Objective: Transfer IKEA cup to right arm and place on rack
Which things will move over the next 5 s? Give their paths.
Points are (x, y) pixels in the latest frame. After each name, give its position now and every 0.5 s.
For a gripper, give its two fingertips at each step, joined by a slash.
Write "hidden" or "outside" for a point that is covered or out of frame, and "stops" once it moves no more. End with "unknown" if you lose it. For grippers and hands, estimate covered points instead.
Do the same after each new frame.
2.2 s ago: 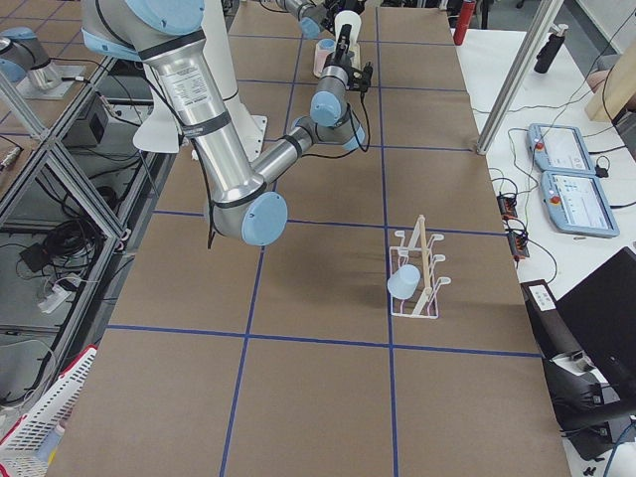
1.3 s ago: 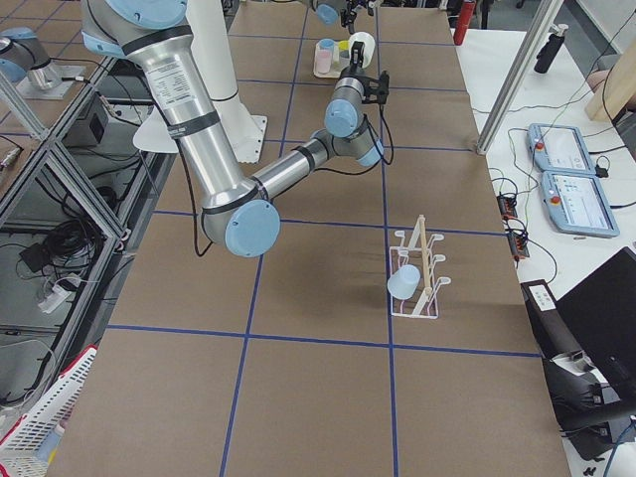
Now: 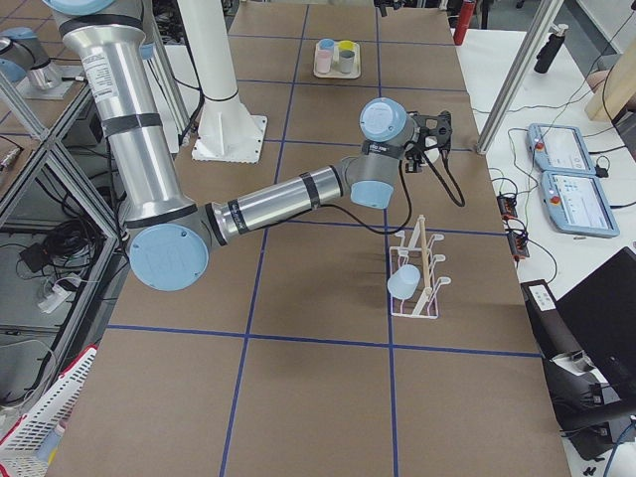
white cup: (428, 150) (414, 183) (400, 215) (391, 241) (402, 243) (403, 246) (404, 250) (403, 254) (402, 257) stops
robot's right gripper: (421, 136)/(421, 159) (414, 159)/(415, 181) (393, 201)/(397, 222) (391, 228)/(395, 249) (403, 226)/(408, 246) (404, 230)/(409, 250) (405, 234)/(411, 254) (407, 237)/(413, 256) (406, 239)/(412, 258) (407, 235)/(416, 261) (409, 219)/(419, 246)

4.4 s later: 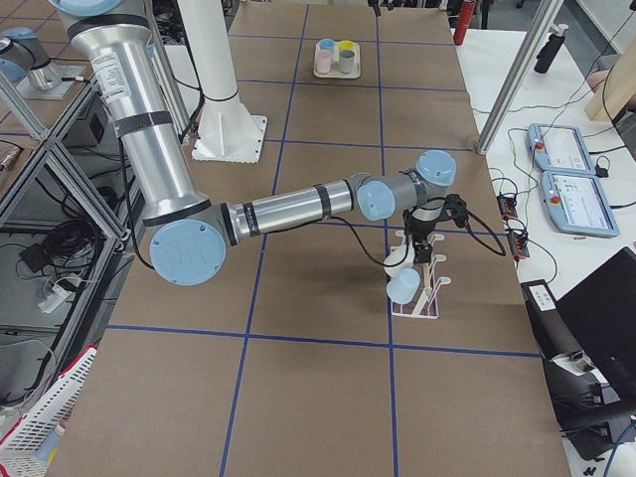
light blue cup: (327, 49) (327, 49) (327, 49) (327, 49) (327, 49) (327, 49) (327, 48) (324, 47) (322, 46) (320, 43) (322, 28)
robot's left gripper: (378, 16)/(389, 10) (376, 15)/(386, 11) (368, 9)/(372, 13) (355, 12)/(356, 21) (340, 29)/(339, 39) (332, 32)/(331, 41) (328, 33)/(327, 43) (325, 38)/(324, 46) (322, 44)/(322, 45) (317, 38)/(317, 39) (321, 21)/(321, 21)
robot's right gripper: (407, 236)/(416, 261) (409, 221)/(419, 248) (405, 208)/(414, 235) (403, 205)/(412, 232) (401, 204)/(410, 230) (400, 203)/(409, 229) (399, 203)/(409, 229) (399, 202)/(409, 228) (400, 199)/(409, 225) (400, 196)/(409, 222) (398, 190)/(407, 215)

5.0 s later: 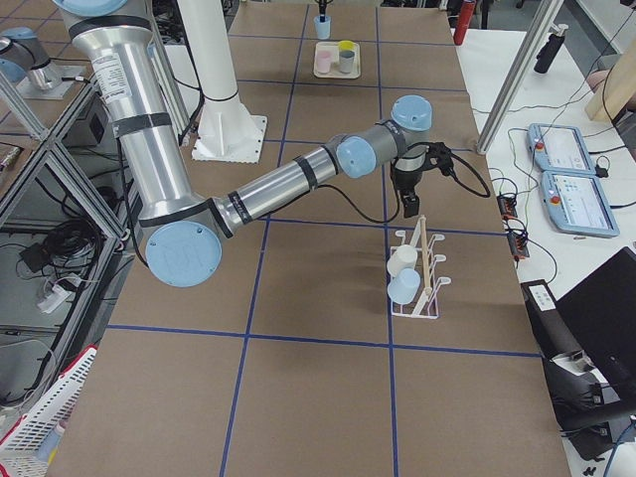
light blue cup: (322, 28) (339, 24) (356, 19) (374, 15) (367, 26) (360, 25) (354, 22) (348, 19) (341, 15) stops
robot's left gripper: (321, 21)/(321, 21) (336, 12)/(336, 12) (358, 7)/(358, 7) (370, 13)/(370, 12) (362, 27)/(362, 26) (350, 36)/(350, 36) (348, 31)/(348, 30) (340, 22)/(341, 21) (332, 18)/(333, 18) stops
robot's right gripper: (398, 190)/(407, 215) (400, 166)/(406, 192) (399, 144)/(401, 172) (386, 124)/(387, 152) (375, 104)/(376, 133) (364, 75)/(363, 105) (354, 46)/(350, 76) (346, 31)/(342, 60) (340, 25)/(337, 54) (338, 15)/(335, 44) (338, 14)/(335, 43)

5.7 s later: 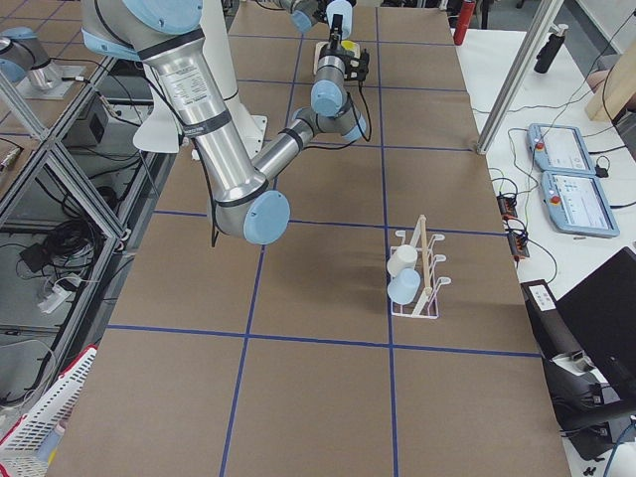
light blue cup: (340, 19) (339, 20) (339, 21) (338, 22) (340, 25) (342, 28) (349, 43) (364, 73) (379, 98) (393, 124) (394, 153)
robot's left gripper: (330, 23)/(331, 22) (330, 25)/(331, 24) (330, 25)/(330, 25) (329, 26)/(330, 25) (322, 30)/(336, 19) (329, 28)/(350, 8) (350, 27)/(367, 8) (365, 26)/(377, 12) (372, 20)/(381, 13) (375, 12)/(381, 12) (375, 10)/(380, 13)
robot's right gripper: (338, 16)/(335, 42) (339, 16)/(336, 41) (339, 15)/(336, 40) (339, 17)/(336, 38) (339, 21)/(337, 40) (340, 22)/(338, 42) (348, 39)/(347, 58) (361, 68)/(362, 89) (385, 91)/(387, 112) (395, 112)/(397, 133) (393, 135)/(394, 155)

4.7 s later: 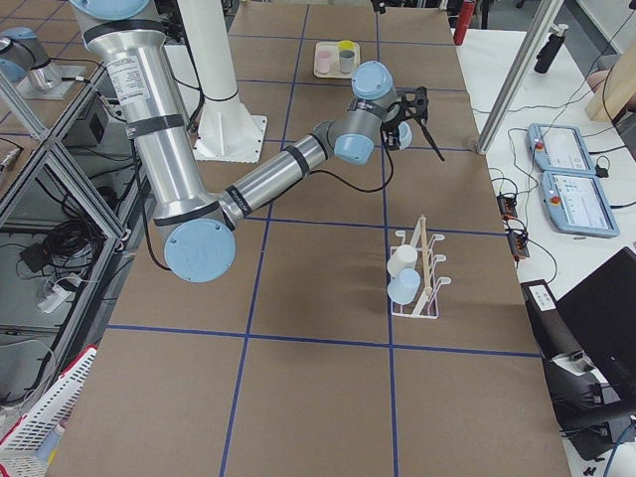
light blue cup: (399, 135) (390, 167) (391, 186) (394, 203) (397, 218) (401, 220) (403, 224) (401, 230) (399, 236) stops
robot's right gripper: (396, 122)/(397, 143) (387, 151)/(389, 170) (379, 186)/(380, 205) (388, 200)/(391, 218) (396, 202)/(401, 218) (402, 206)/(408, 222) (402, 210)/(408, 226) (398, 216)/(404, 232) (397, 224)/(403, 239) (400, 224)/(408, 243) (402, 211)/(411, 233)

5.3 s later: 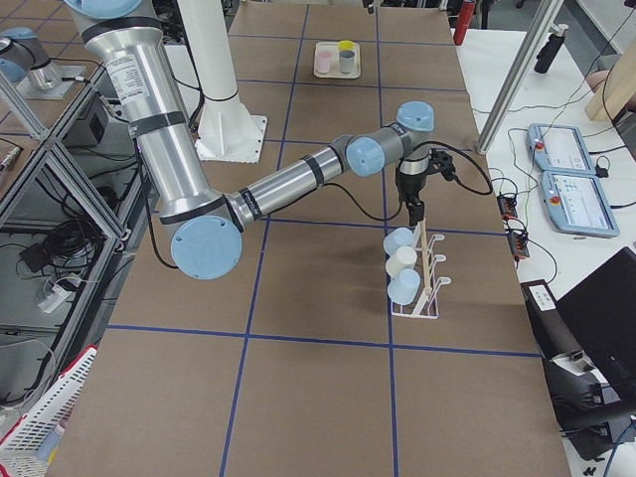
pink cup: (324, 62) (324, 62) (324, 62) (324, 62) (324, 62) (324, 62) (323, 62) (322, 62) (321, 62) (329, 61) (337, 60)
robot's left gripper: (365, 7)/(369, 13) (351, 10)/(353, 19) (350, 20)/(352, 30) (338, 37)/(339, 47) (326, 41)/(327, 52) (323, 42)/(323, 52) (322, 45)/(322, 54) (320, 49)/(320, 55) (319, 53)/(319, 53) (315, 44)/(315, 44) (327, 45)/(328, 45)
robot's right gripper: (402, 202)/(412, 224) (401, 193)/(411, 215) (399, 192)/(409, 215) (398, 192)/(407, 215) (397, 192)/(406, 215) (396, 193)/(406, 215) (396, 193)/(405, 215) (396, 192)/(405, 215) (396, 191)/(406, 214) (396, 189)/(406, 211) (395, 176)/(404, 197)

